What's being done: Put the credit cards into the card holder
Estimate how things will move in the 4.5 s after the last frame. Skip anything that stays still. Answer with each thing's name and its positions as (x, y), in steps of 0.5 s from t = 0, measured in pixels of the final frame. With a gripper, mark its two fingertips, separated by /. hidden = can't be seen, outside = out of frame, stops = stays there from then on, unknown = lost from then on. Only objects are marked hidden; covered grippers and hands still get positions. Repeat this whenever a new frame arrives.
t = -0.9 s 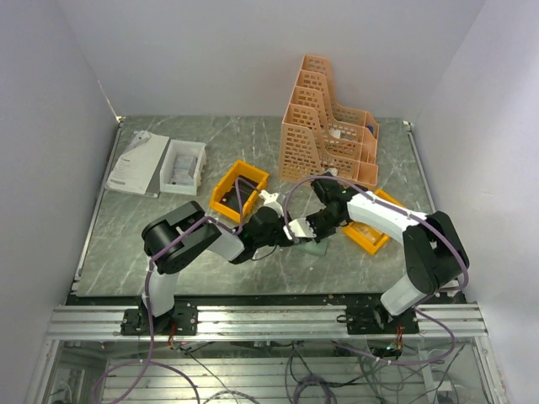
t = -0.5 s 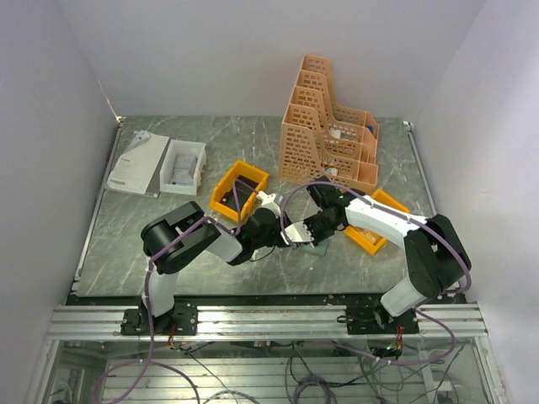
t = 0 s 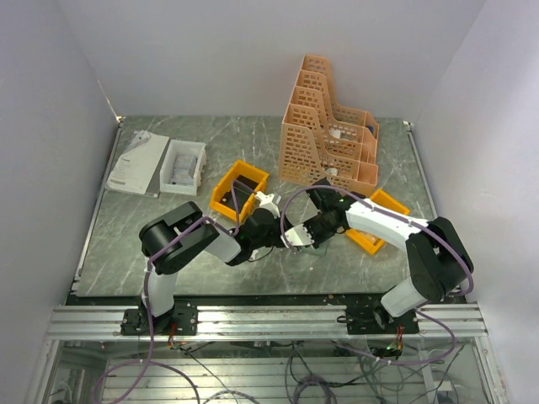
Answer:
robot's left gripper: (303, 236)/(303, 236) (301, 237)/(301, 237) (301, 237)/(301, 237) (301, 238)/(301, 238) (294, 228)/(295, 228) (245, 147)/(272, 150) (219, 125)/(248, 129) (222, 131)/(250, 138) (226, 137)/(253, 143) (226, 139)/(254, 145)
robot's right gripper: (312, 241)/(312, 240) (316, 245)/(312, 235) (317, 242)/(316, 241) (315, 248)/(314, 247) (315, 218)/(315, 215) (331, 154)/(354, 126) (355, 108)/(390, 82) (361, 105)/(398, 85) (364, 105)/(401, 85) (366, 103)/(404, 84)

